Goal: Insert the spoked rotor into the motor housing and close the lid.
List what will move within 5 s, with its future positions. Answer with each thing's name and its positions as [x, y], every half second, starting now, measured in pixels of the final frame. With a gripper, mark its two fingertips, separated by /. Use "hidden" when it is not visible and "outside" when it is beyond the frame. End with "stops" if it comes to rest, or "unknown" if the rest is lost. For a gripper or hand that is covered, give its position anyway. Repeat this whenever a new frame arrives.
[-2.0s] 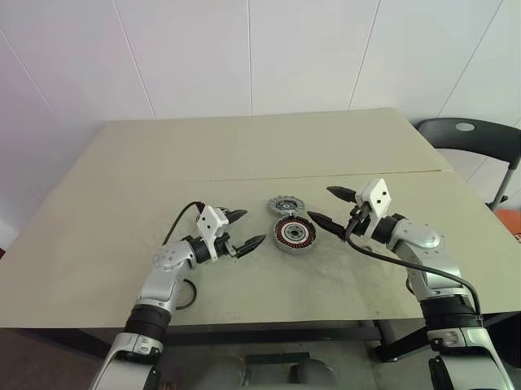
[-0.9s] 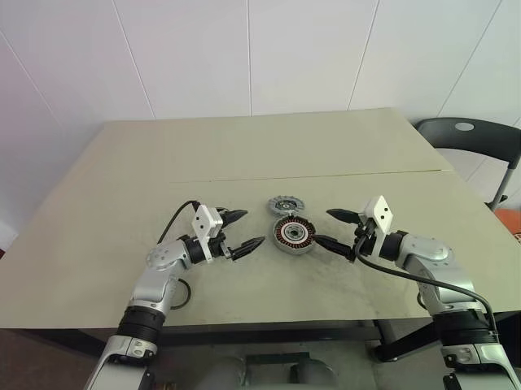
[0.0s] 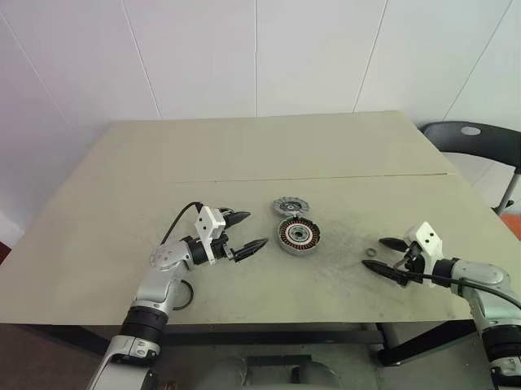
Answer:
small metal ring: [370, 252] [368, 252] [364, 251] [354, 248] [314, 237] [290, 232] stops
round grey motor lid: [291, 206] [290, 207] [286, 208] [283, 208] stops
left gripper: [251, 214]/[268, 239] [251, 214]/[268, 239] [251, 214]/[268, 240] [250, 214]/[267, 240] [245, 214]/[262, 239] [241, 214]/[258, 239] stops
right gripper: [379, 241]/[361, 261] [376, 244]/[359, 261] [369, 243]/[355, 260] [356, 243]/[351, 249] [316, 230]/[311, 239] [294, 224]/[286, 232] [292, 225]/[286, 233] [290, 226]/[286, 233] [289, 226]/[285, 232] [288, 225]/[284, 231] [289, 223]/[289, 235]

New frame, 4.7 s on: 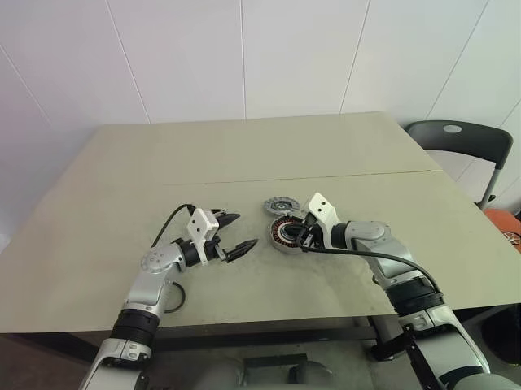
spoked rotor: [210, 220] [210, 220] [209, 221] [208, 221] [209, 221] [212, 221] [215, 221] [227, 209] [268, 219] [298, 227] [301, 223]
left gripper: [240, 214]/[258, 239] [240, 215]/[258, 239] [240, 216]/[258, 240] [239, 216]/[258, 241] [218, 231]/[237, 242] [208, 227]/[221, 229] [213, 209]/[219, 211] [222, 202]/[227, 205] [263, 211]/[267, 216] [294, 218]/[297, 223] [300, 213]/[302, 218]
right gripper: [287, 225]/[284, 231] [289, 222]/[292, 238] [286, 224]/[288, 240] [279, 218]/[277, 223] [289, 195]/[289, 199] [304, 209]/[303, 213] [315, 234]/[315, 237] [327, 236]/[327, 239] [335, 247]/[335, 251] [337, 255]/[337, 258] [335, 255]/[335, 258]

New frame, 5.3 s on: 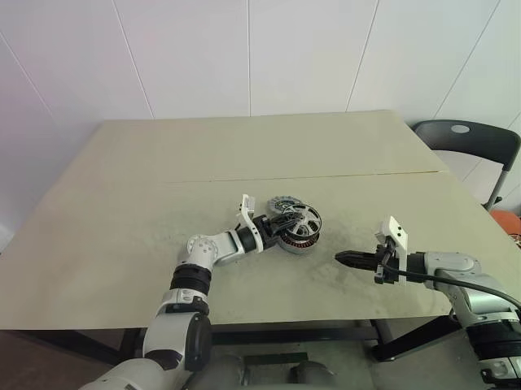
spoked rotor: [301, 223] [301, 223] [299, 230] [297, 232] stops
left gripper: [300, 213]/[302, 218] [300, 213]/[302, 218] [289, 218]/[291, 223] [273, 228]/[275, 232] [274, 220]/[274, 224] [306, 222]/[307, 225] [304, 228]/[304, 232] [284, 216]/[286, 219] [257, 233]/[259, 236] [257, 227]/[258, 230] [256, 223]/[258, 226]
right gripper: [335, 255]/[335, 258] [334, 253]/[334, 257] [332, 253]/[332, 256] [330, 252]/[329, 255] [328, 250]/[327, 253] [327, 247]/[327, 251] [326, 245]/[326, 249] [312, 222]/[312, 226] [308, 227]/[311, 245] [309, 222]/[318, 255] [302, 221]/[311, 253]

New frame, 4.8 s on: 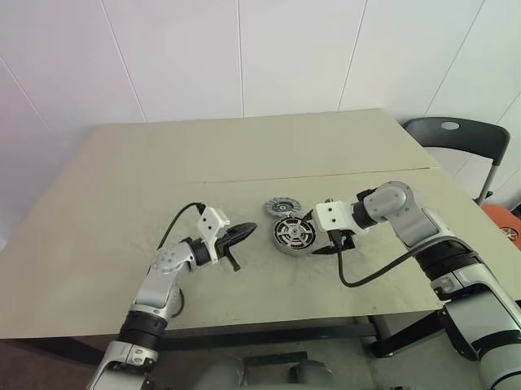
spoked rotor: [295, 233] [292, 232] [291, 227] [289, 235] [288, 236] [288, 235] [291, 228] [291, 235] [289, 243] stops
round motor housing with copper coils: [295, 236] [292, 236] [291, 232] [289, 238] [288, 240] [288, 238] [291, 231] [291, 238] [289, 246] stops
round grey motor lid: [283, 207] [281, 207] [278, 206] [283, 209] [284, 210] [287, 209] [306, 210] [322, 225] [325, 235] stops
left gripper: [256, 223]/[257, 227] [256, 222]/[258, 225] [257, 223]/[259, 226] [256, 224]/[258, 227] [257, 226]/[259, 229] [256, 226]/[258, 229] [257, 226]/[258, 230] [257, 228]/[259, 231] [252, 235]/[254, 239] [244, 246]/[245, 249] [246, 247]/[248, 250]
right gripper: [301, 220]/[311, 253] [302, 221]/[312, 254] [306, 221]/[310, 241] [302, 229]/[312, 259] [302, 229]/[315, 260] [303, 223]/[310, 250] [302, 218]/[302, 243] [302, 226]/[300, 254] [299, 237]/[300, 264] [293, 246]/[299, 267] [303, 247]/[306, 256]

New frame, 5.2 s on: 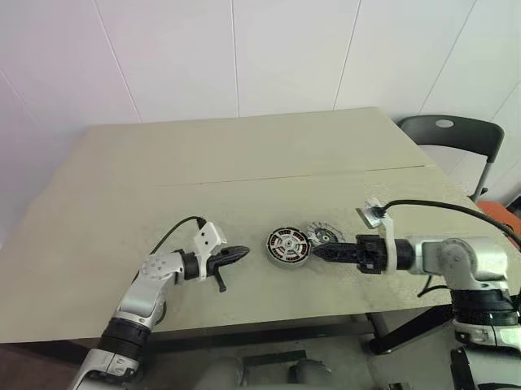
round grey motor lid: [326, 237] [325, 237] [325, 230] [319, 215] [309, 215] [305, 230] [304, 240] [302, 250] stops
left gripper: [248, 248]/[250, 251] [252, 250]/[254, 253] [251, 253]/[252, 256] [250, 253]/[251, 256] [251, 248]/[252, 252] [250, 247]/[252, 250] [252, 245]/[253, 248] [254, 243]/[255, 246] [254, 240]/[255, 243] stops
right gripper: [312, 249]/[313, 253] [317, 262]/[322, 269] [318, 238]/[325, 245] [310, 223]/[316, 229] [305, 220]/[308, 227] [310, 227]/[307, 234] [306, 226]/[301, 242] [302, 225]/[295, 250] [297, 233]/[291, 265] [299, 232]/[291, 261] [298, 234]/[291, 257]

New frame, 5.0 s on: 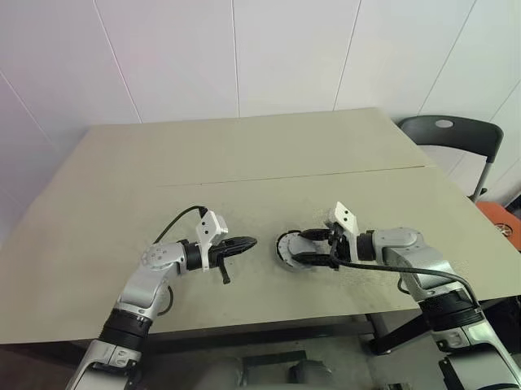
round motor housing with copper coils: [296, 251] [295, 250] [295, 251] [295, 252] [295, 252] [294, 252] [293, 253] [293, 252] [294, 252] [292, 251] [284, 249]
round grey motor lid: [300, 251] [294, 245] [295, 246] [296, 247] [296, 248] [295, 248] [294, 249] [294, 248] [294, 248] [292, 247] [284, 246]
left gripper: [256, 239]/[257, 242] [256, 239]/[256, 242] [255, 239]/[256, 242] [254, 240]/[255, 243] [260, 240]/[261, 243] [276, 241]/[277, 244] [292, 241]/[293, 245] [291, 240]/[292, 243] [291, 240]/[292, 243] [289, 239]/[289, 242] [282, 238]/[283, 241]
right gripper: [298, 234]/[291, 257] [291, 227]/[283, 249] [292, 229]/[284, 252] [292, 231]/[285, 254] [292, 231]/[285, 255] [292, 231]/[283, 256] [292, 231]/[282, 257] [294, 231]/[293, 252] [297, 232]/[306, 246] [295, 232]/[311, 243] [291, 238]/[304, 248]

